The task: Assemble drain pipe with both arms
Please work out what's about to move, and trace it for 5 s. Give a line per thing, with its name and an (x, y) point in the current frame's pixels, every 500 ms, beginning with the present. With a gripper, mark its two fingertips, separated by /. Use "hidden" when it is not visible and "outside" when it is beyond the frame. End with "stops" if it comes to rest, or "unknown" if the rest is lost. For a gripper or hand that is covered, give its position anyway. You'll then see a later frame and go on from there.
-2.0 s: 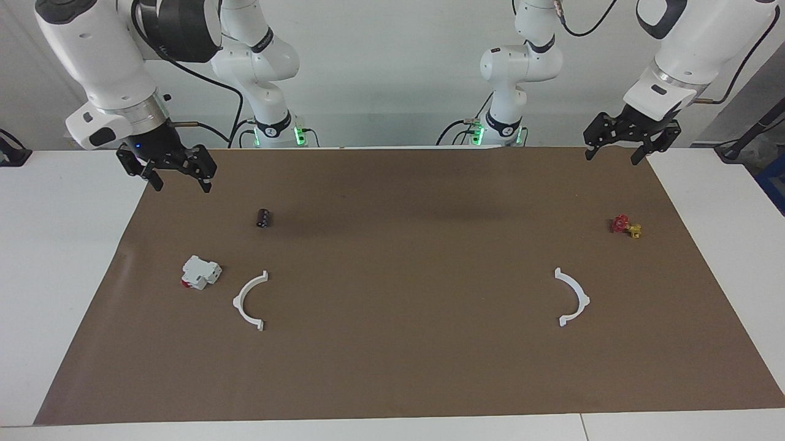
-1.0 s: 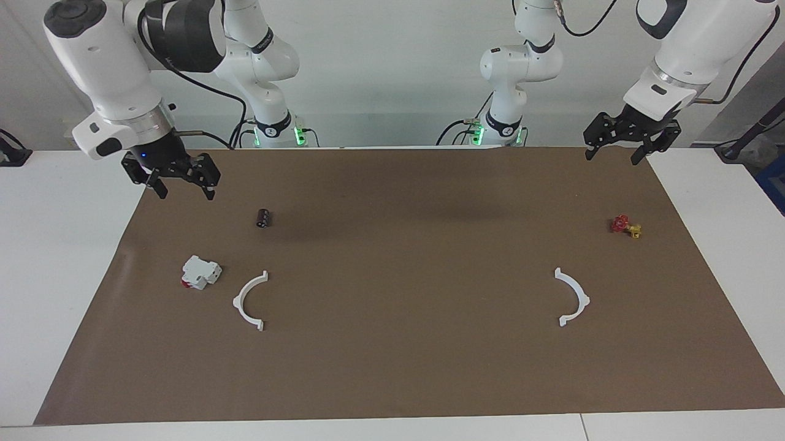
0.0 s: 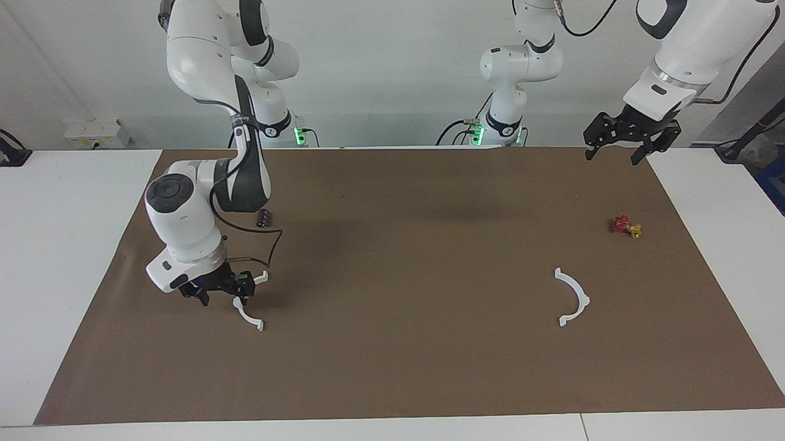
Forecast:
white half-ring pipe clamp: (249, 300) (249, 300) (249, 300) (249, 300) (253, 298) (295, 286) (359, 270) (391, 263) stops
robot's left gripper: (592, 156)/(634, 159) (592, 156)/(634, 159) (592, 156)/(634, 159) (592, 156)/(634, 159) (592, 156)/(634, 159) (592, 156)/(634, 159) (592, 156)/(634, 159) (592, 156)/(634, 159) (591, 172)/(634, 176) (590, 232)/(630, 234) (586, 287)/(623, 288)
robot's right gripper: (209, 307)/(244, 307) (222, 300)/(251, 302) (228, 300)/(248, 301) (236, 299)/(245, 299) (238, 300)/(246, 300) (283, 284)/(291, 285) (348, 265)/(356, 267) (376, 263)/(384, 264) stops

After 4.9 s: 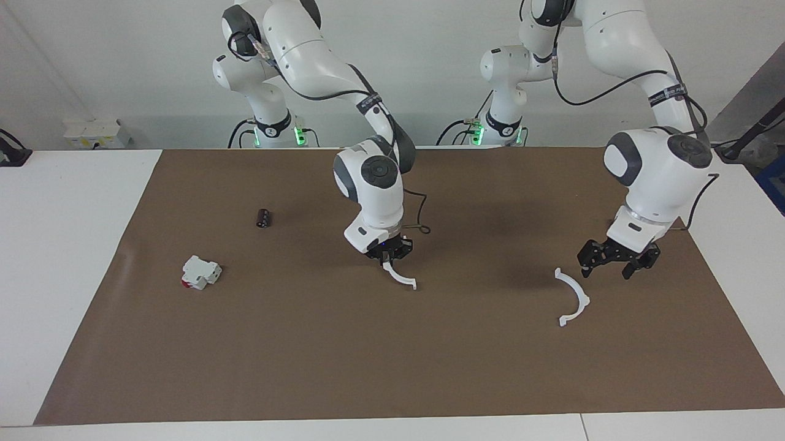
white half-ring pipe clamp: (574, 296) (574, 296) (574, 296) (572, 298) (543, 295) (490, 285) (454, 274) (432, 265) (427, 264) stops
robot's left gripper: (587, 279)/(625, 280) (580, 302)/(615, 303) (576, 301)/(605, 301) (583, 303)/(591, 303) (555, 298)/(564, 299) (495, 289)/(503, 289) (452, 271)/(459, 271) (438, 266)/(445, 266) (434, 266)/(441, 266) (432, 265)/(439, 266) (428, 263)/(435, 263)
robot's right gripper: (382, 264)/(389, 264) (382, 263)/(389, 264) (373, 262)/(399, 264) (355, 262)/(388, 266) (252, 220)/(292, 223) (166, 181)/(208, 180) (191, 181)/(234, 180) (190, 180)/(233, 180) (185, 183)/(229, 183) (180, 186)/(226, 186) (178, 185)/(224, 185)

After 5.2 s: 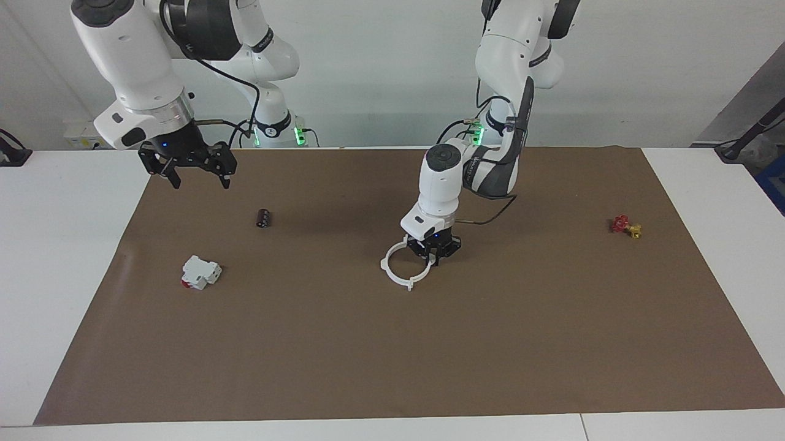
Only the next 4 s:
robot's left gripper: (428, 263)/(435, 263) (427, 265)/(435, 265) (422, 266)/(439, 267) (421, 260)/(454, 261) (477, 244)/(514, 243) (556, 230)/(596, 231) (603, 194)/(647, 196) (607, 155)/(653, 159) (604, 155)/(649, 158)
robot's right gripper: (178, 185)/(224, 185) (178, 184)/(224, 185) (178, 184)/(224, 185) (178, 184)/(224, 185) (178, 185)/(224, 185) (178, 185)/(224, 185) (166, 184)/(211, 186) (157, 179)/(203, 181) (163, 175)/(208, 174)

